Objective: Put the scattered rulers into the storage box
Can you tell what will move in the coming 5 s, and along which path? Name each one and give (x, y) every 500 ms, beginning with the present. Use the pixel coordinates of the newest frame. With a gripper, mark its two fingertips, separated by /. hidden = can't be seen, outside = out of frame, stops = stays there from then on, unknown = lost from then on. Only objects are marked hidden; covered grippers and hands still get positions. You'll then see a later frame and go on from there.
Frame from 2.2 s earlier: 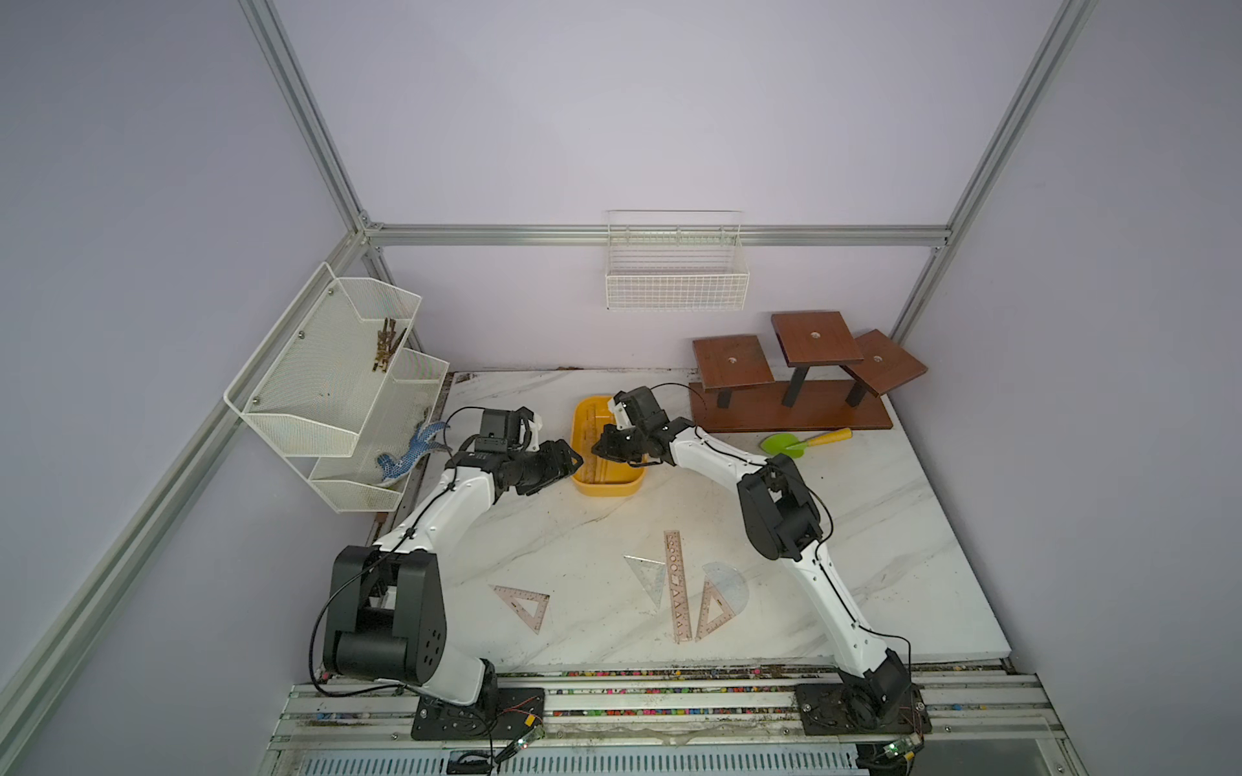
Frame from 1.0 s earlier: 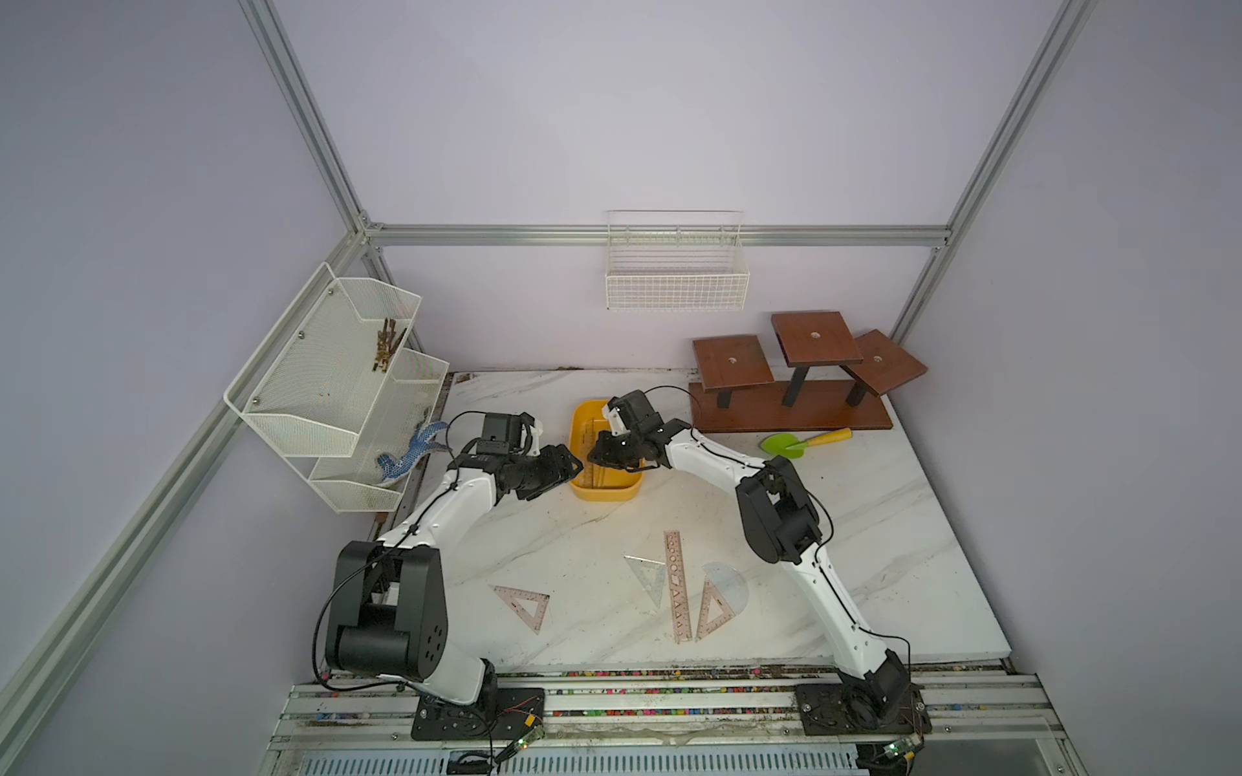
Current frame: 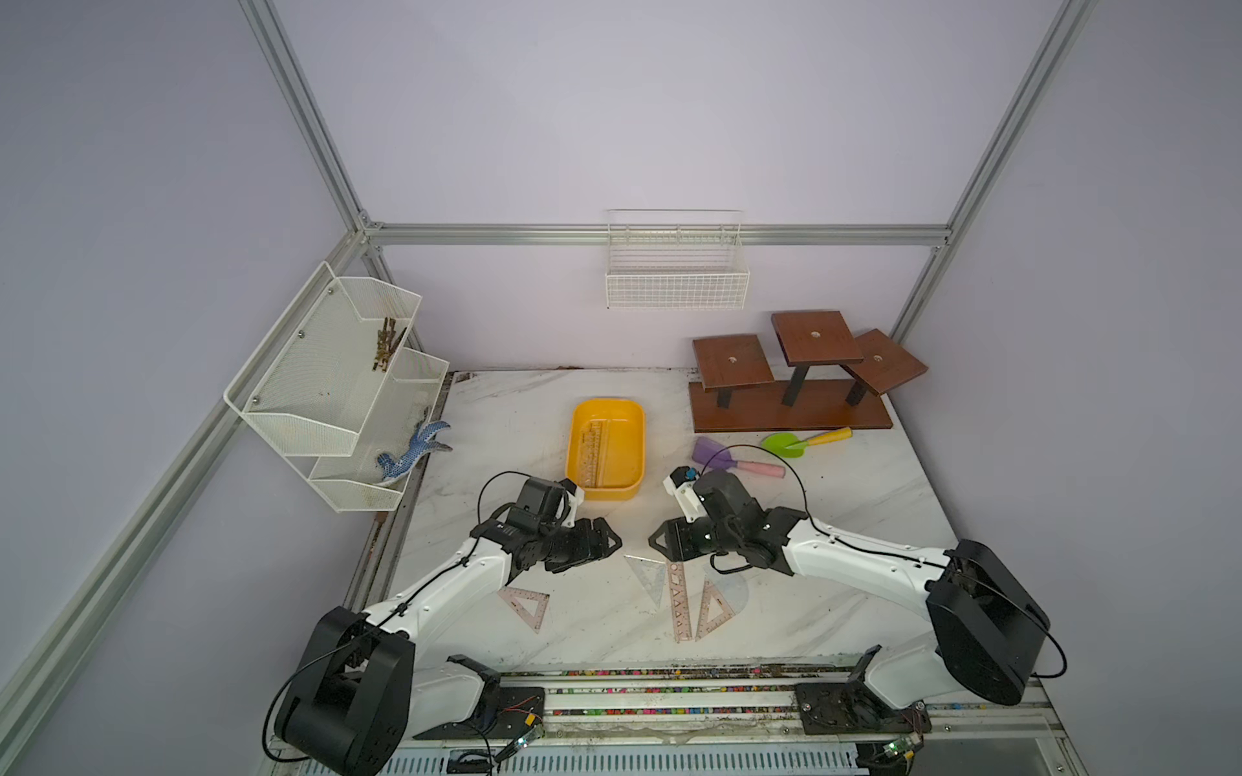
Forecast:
robot's right gripper: (650, 541)/(666, 537) (652, 576)/(667, 573) (642, 576)/(656, 573) (641, 568)/(644, 568) stops

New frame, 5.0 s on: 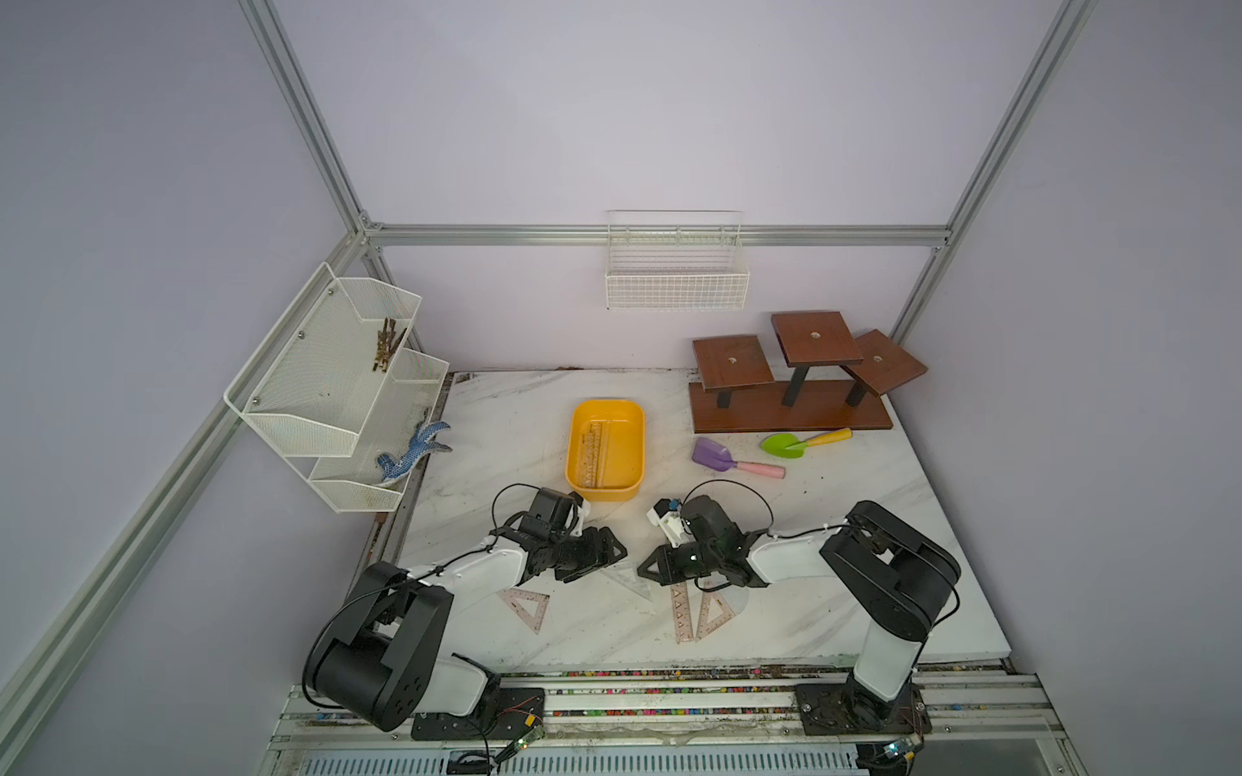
clear triangle ruler: (631, 576) (631, 576) (623, 541) (627, 522) (629, 506) (616, 468) (600, 449) stops
robot's left gripper: (597, 567)/(625, 554) (608, 569)/(615, 566) (614, 526)/(614, 526) (628, 516)/(628, 516) (627, 510)/(627, 510) (571, 480)/(594, 470) (542, 481)/(572, 471) (541, 484)/(572, 473) (544, 484)/(575, 474) (604, 537)/(638, 533) (614, 568)/(647, 560)
robot's right gripper: (640, 572)/(641, 572) (639, 572)/(641, 571) (647, 526)/(656, 524) (641, 516)/(642, 516) (642, 512)/(642, 513) (617, 460)/(618, 461) (589, 427)/(591, 428) (589, 440)/(591, 441) (584, 426)/(597, 428) (660, 521)/(675, 517) (676, 589)/(690, 585)

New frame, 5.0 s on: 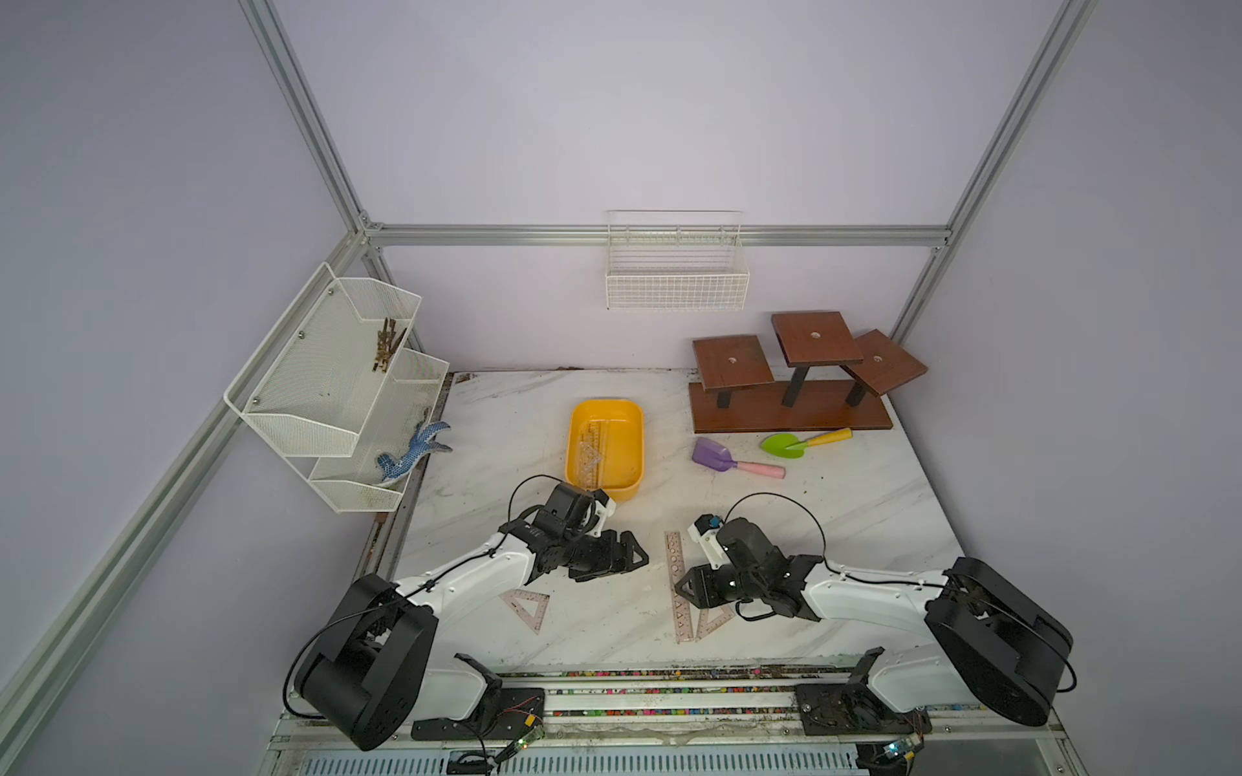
long pink straight ruler: (677, 586) (659, 581) (651, 579) (647, 578) (646, 578) (646, 578) (646, 578) (643, 577) (644, 575) (644, 547) (648, 489)
robot's left gripper: (614, 568)/(647, 560) (612, 576)/(644, 567) (609, 576)/(640, 566) (615, 581)/(638, 572) (620, 577)/(641, 569) (626, 573)/(648, 565) (628, 572)/(650, 563) (631, 571)/(653, 562) (642, 572)/(645, 571) (645, 544)/(646, 543) (647, 482)/(647, 482)
robot's right gripper: (676, 589)/(690, 585) (657, 582)/(670, 579) (653, 570)/(667, 566) (653, 565)/(657, 564) (653, 569)/(655, 568) (653, 575)/(655, 574) (651, 570)/(653, 570) (649, 572)/(651, 572) (649, 569)/(650, 569) (653, 530)/(661, 529) (654, 499)/(659, 505)

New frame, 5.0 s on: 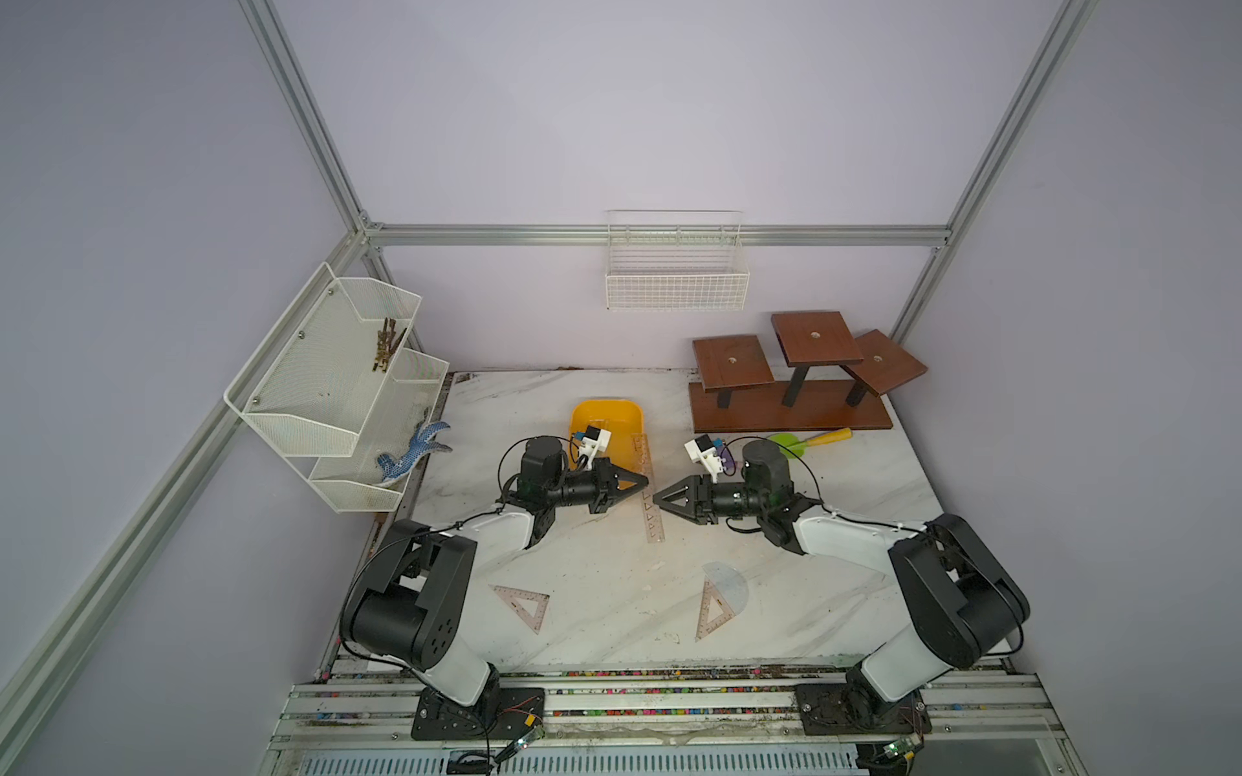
long pink straight ruler: (648, 489) (640, 477) (603, 437) (593, 443) (590, 451) stops
pink triangle ruler: (712, 611) (712, 611) (712, 611) (712, 611) (712, 611) (712, 611) (712, 611) (712, 611) (708, 611) (678, 603) (671, 601)
robot's left gripper: (647, 482)/(647, 482) (640, 476)/(644, 469) (566, 454)/(594, 442) (554, 473)/(585, 463) (554, 474)/(585, 463) (555, 474)/(586, 463) (594, 498)/(628, 492) (631, 560)/(664, 557) (634, 561)/(666, 558) (623, 578)/(653, 571) (618, 581)/(648, 574)
robot's right gripper: (654, 499)/(659, 505) (643, 490)/(643, 491) (605, 427)/(607, 428) (586, 457)/(588, 458) (583, 460)/(586, 461) (581, 459)/(593, 461) (631, 461)/(650, 460) (714, 603)/(732, 601) (711, 620)/(728, 620) (674, 598)/(690, 598) (680, 617)/(694, 614)

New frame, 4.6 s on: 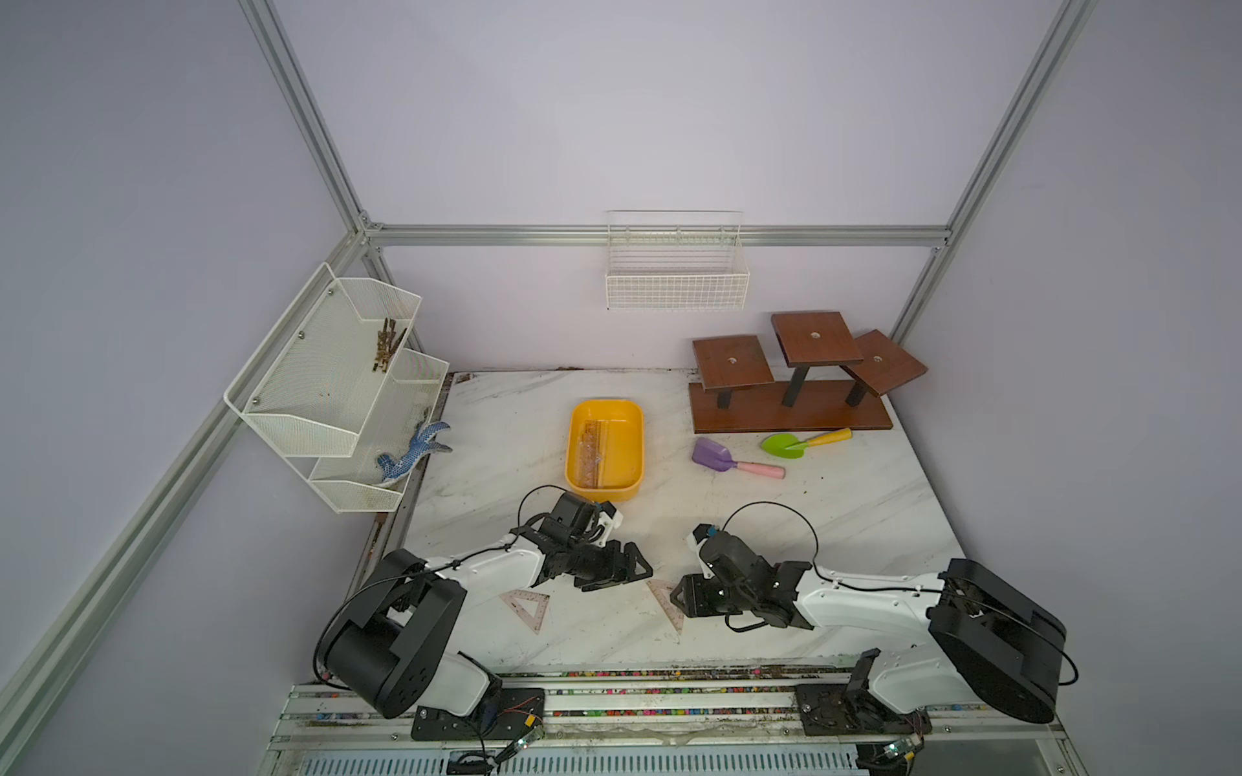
pink triangle ruler: (671, 601) (669, 599) (656, 586) (654, 561) (648, 555) (635, 551) (619, 565) (619, 566) (634, 568) stops
robot's left gripper: (621, 580)/(651, 573) (618, 581)/(648, 574) (618, 581)/(647, 574) (614, 584)/(643, 575) (610, 582)/(639, 571) (604, 577)/(633, 565) (600, 578)/(629, 565) (605, 588)/(635, 576) (628, 587)/(658, 578) (603, 549)/(633, 539) (592, 557)/(623, 545)
robot's right gripper: (672, 597)/(688, 596) (681, 624)/(695, 620) (652, 602)/(664, 599) (651, 577)/(664, 575) (657, 560)/(669, 557) (636, 546)/(647, 544) (612, 550)/(621, 547) (632, 547)/(641, 546) (640, 547)/(647, 547) (633, 561)/(635, 561) (632, 561)/(634, 561)

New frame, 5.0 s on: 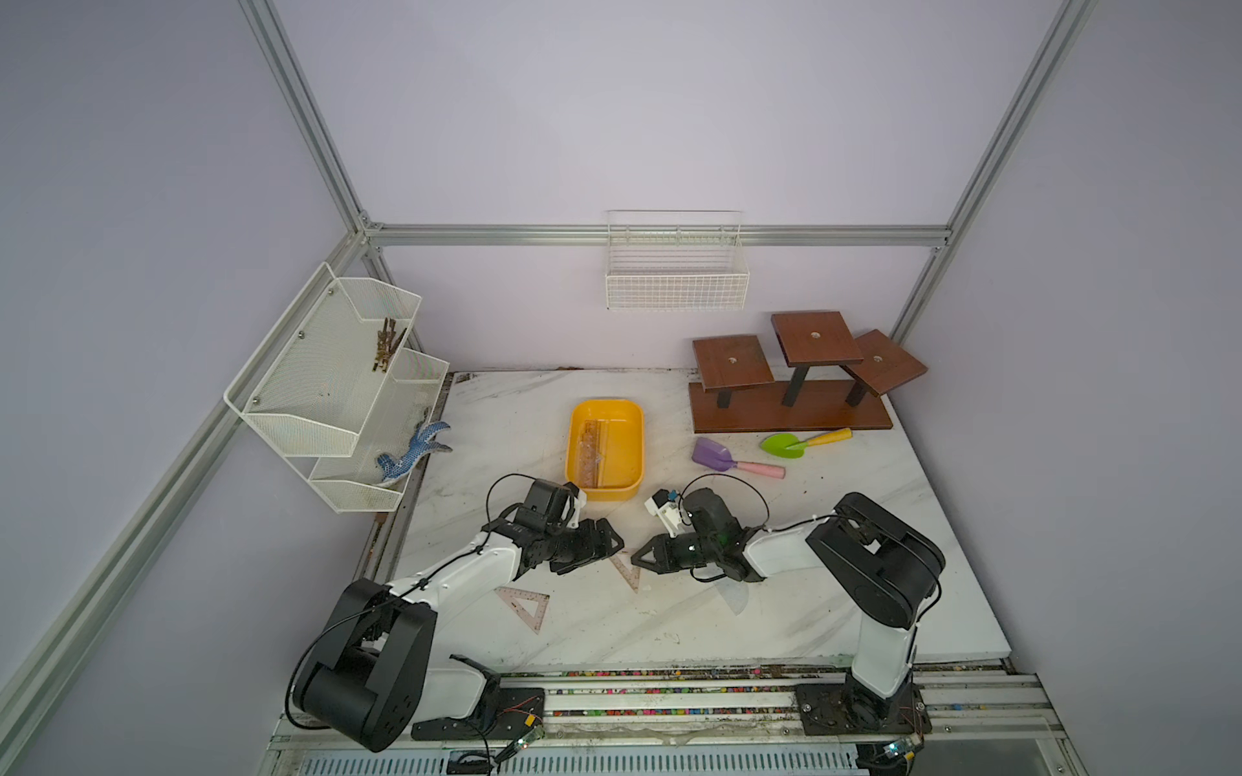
robot's left gripper: (592, 557)/(623, 544) (592, 560)/(623, 548) (594, 559)/(625, 546) (602, 554)/(629, 543) (609, 551)/(634, 542) (622, 550)/(635, 545) (636, 551)/(637, 551) (615, 568)/(634, 565) (601, 573)/(627, 568) (593, 574)/(621, 567) (590, 588)/(619, 580)
robot's right gripper: (632, 561)/(634, 561) (635, 564)/(636, 563) (638, 565)/(639, 565) (638, 565)/(639, 565) (638, 564)/(639, 564) (638, 564)/(639, 564) (641, 565)/(642, 564) (659, 547)/(661, 547) (662, 555)/(666, 554) (649, 575)/(654, 574) (643, 556)/(645, 555)

